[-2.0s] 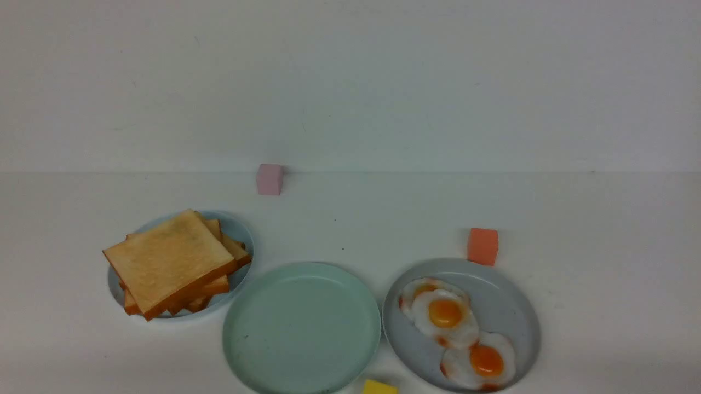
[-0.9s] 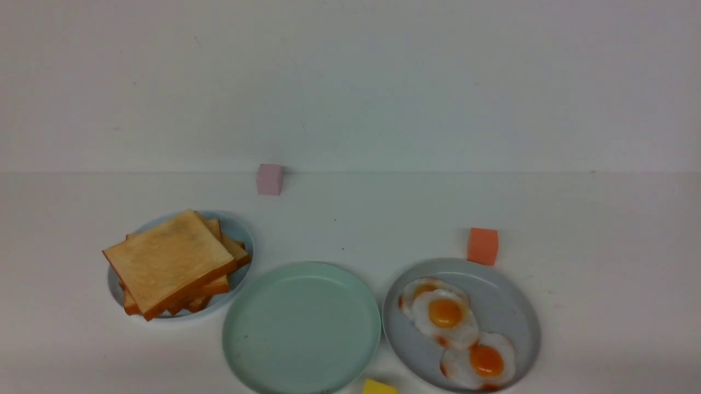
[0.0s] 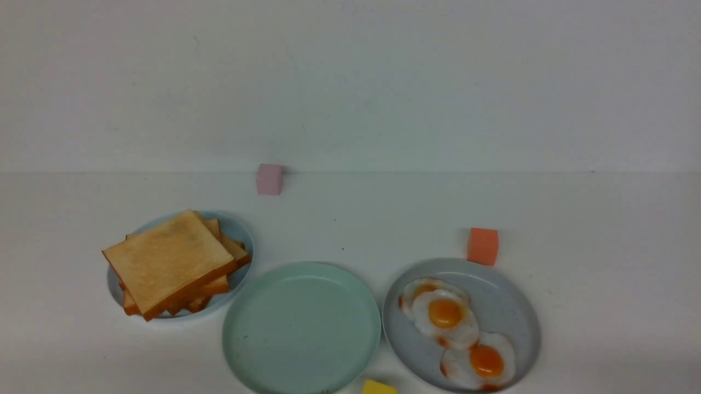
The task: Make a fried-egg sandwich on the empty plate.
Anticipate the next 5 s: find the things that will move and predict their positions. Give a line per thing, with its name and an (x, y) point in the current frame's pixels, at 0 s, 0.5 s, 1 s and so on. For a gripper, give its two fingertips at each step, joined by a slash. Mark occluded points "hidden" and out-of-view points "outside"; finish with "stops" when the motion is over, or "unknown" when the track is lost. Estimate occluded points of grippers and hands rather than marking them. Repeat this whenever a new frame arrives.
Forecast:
robot's left gripper: outside outside outside outside (65, 267)/(88, 250) (106, 247)/(127, 231) (81, 261)/(105, 241) (105, 249)/(128, 228) (112, 251)/(129, 236) (117, 248)/(117, 248) (115, 243)/(115, 242)
robot's right gripper: outside outside outside outside (700, 291)/outside outside outside (590, 393)/(613, 392) (586, 357)/(609, 357) stops

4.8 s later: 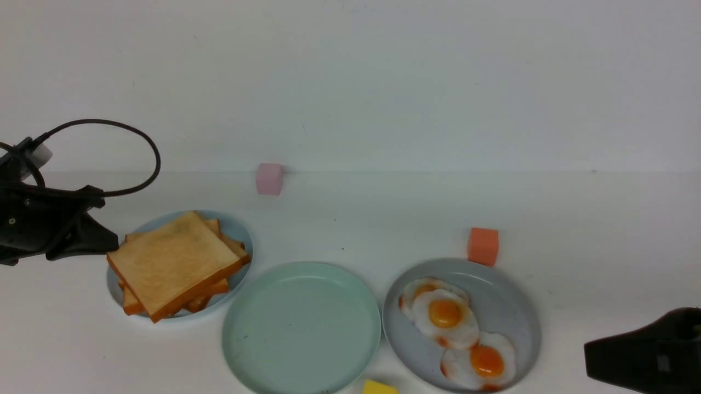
toast slice: (175, 265) (168, 264) (169, 264) (170, 250) (225, 256) (307, 311) (302, 322) (299, 331) stops
fried egg: (445, 317) (445, 317) (445, 317) (445, 317) (445, 317) (445, 317) (445, 317) (445, 317) (445, 317) (445, 317) (439, 298)
robot's left gripper: (116, 244)/(116, 244) (104, 245)/(118, 236) (106, 261)/(131, 241) (108, 241)/(117, 235) (202, 205)/(208, 202) (277, 262)/(285, 262) (247, 267)/(272, 268) (257, 213)/(293, 214) (330, 339)/(330, 339) (333, 351)/(333, 351) (332, 349)/(332, 349)
robot's right gripper: (587, 360)/(610, 359) (587, 360)/(610, 359) (587, 359)/(610, 358) (587, 358)/(610, 357) (592, 356)/(615, 354) (592, 356)/(616, 353) (589, 330)/(628, 330) (510, 280)/(557, 275) (470, 280)/(500, 284) (453, 310)/(470, 314) (474, 307)/(479, 308)

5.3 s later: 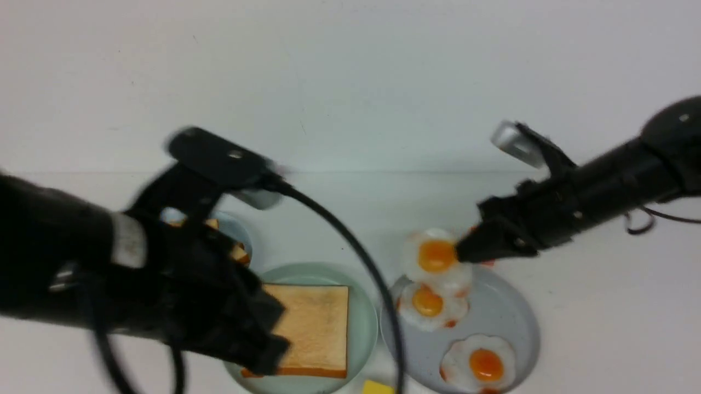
fried egg: (437, 262) (289, 296) (294, 300) (299, 304) (305, 309) stops
robot's left gripper: (273, 316)/(273, 316) (133, 335)/(133, 335) (132, 327)/(132, 327) (81, 202)/(81, 202) (63, 275)/(75, 267) (107, 294)/(144, 273) (122, 294)/(138, 285) (116, 301)/(148, 282) (124, 284)/(156, 267) (133, 287)/(158, 265) (141, 297)/(162, 278)
robot's right gripper: (455, 255)/(459, 256) (308, 282)/(315, 282) (307, 272)/(336, 263) (411, 176)/(413, 175) (418, 291)/(423, 284) (406, 296)/(415, 286) (412, 308)/(422, 296) (416, 310)/(428, 296) stops

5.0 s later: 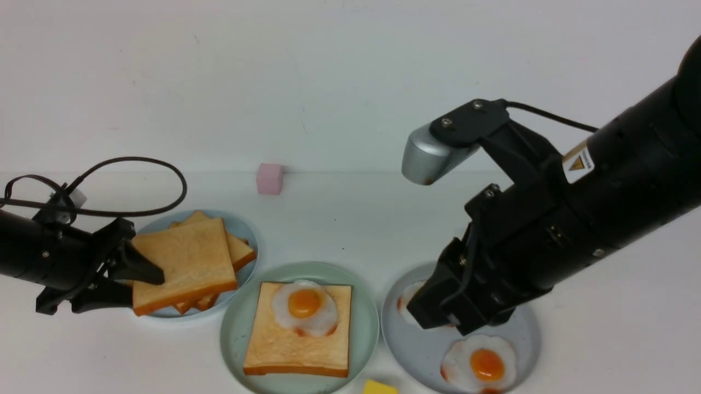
toast slice: (183, 266) (219, 264) (298, 278) (304, 299) (295, 310) (292, 317) stops
robot's left gripper: (141, 298)/(163, 278) (152, 270)/(156, 267) (271, 303)/(275, 302) (264, 313)/(268, 312) (247, 327)/(262, 322) (209, 327)/(246, 313) (198, 268)/(226, 266) outside outside outside outside
robot's right gripper: (417, 315)/(430, 297) (428, 311)/(443, 293) (462, 274)/(478, 258) (462, 273)/(479, 258) (462, 273)/(478, 257) (456, 265)/(473, 251) (502, 236)/(503, 236) (652, 341)/(652, 341) outside stops

